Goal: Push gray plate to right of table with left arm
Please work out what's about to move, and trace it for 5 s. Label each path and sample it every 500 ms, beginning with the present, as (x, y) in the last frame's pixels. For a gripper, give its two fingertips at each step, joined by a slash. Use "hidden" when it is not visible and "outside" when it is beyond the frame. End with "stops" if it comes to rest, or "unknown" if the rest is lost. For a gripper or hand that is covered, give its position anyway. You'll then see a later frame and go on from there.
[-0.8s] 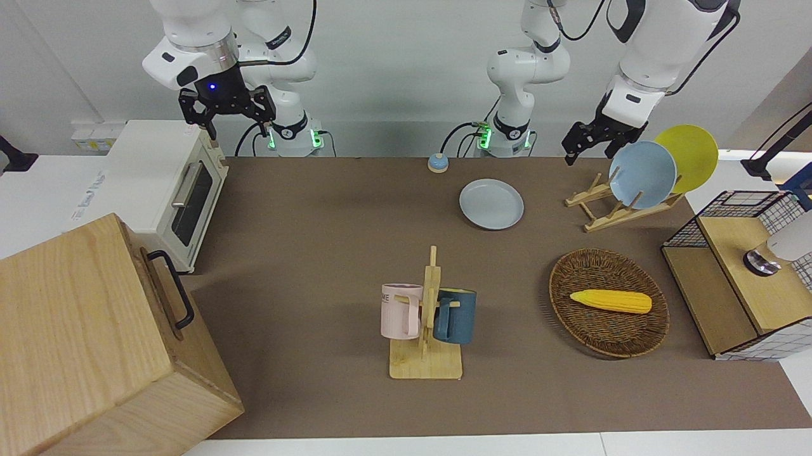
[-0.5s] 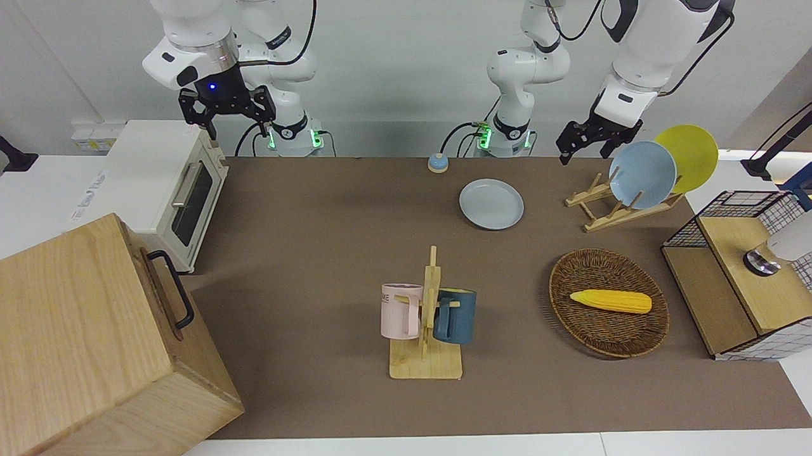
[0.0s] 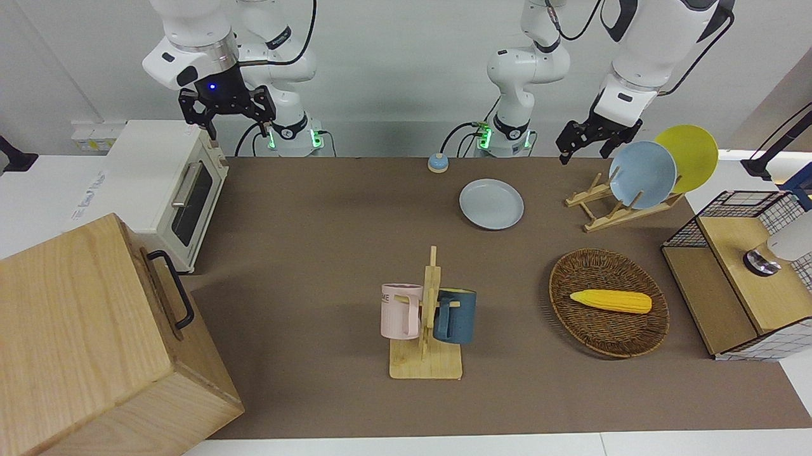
gray plate: (491, 204) (491, 204) (491, 204) (491, 204) (491, 204) (489, 205) (487, 205) (481, 207) (457, 209) (438, 211) (407, 214)
right gripper: (563, 163)/(604, 157) (565, 161)/(605, 155) (547, 168)/(568, 163) (529, 176)/(533, 173) (520, 186)/(523, 184) (515, 193)/(519, 193) (511, 200)/(514, 201) (505, 202)/(509, 203) (481, 202)/(484, 203) (462, 203)/(465, 204) (432, 206)/(436, 206)

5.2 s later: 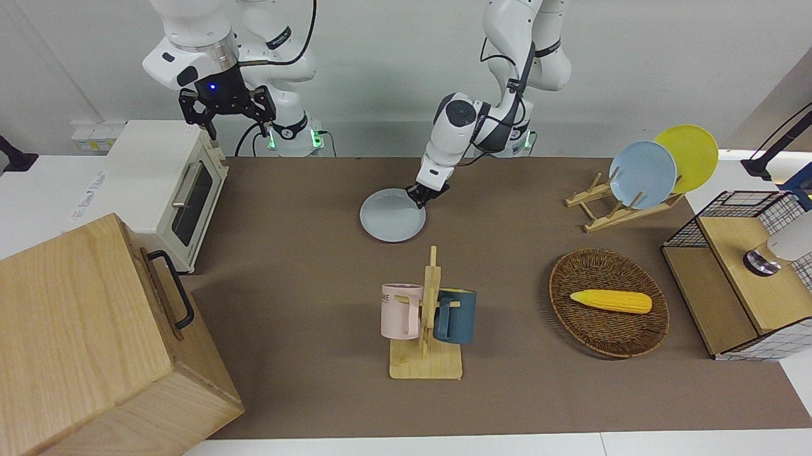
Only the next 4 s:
gray plate: (392, 215) (379, 213) (364, 214) stops
right gripper: (417, 206)/(421, 206) (404, 204)/(408, 204) (389, 205)/(393, 205) (390, 210)/(410, 207) (402, 214)/(434, 209) (454, 206)/(488, 201) (534, 189)/(572, 185) (549, 181)/(588, 175) (594, 148)/(634, 143)

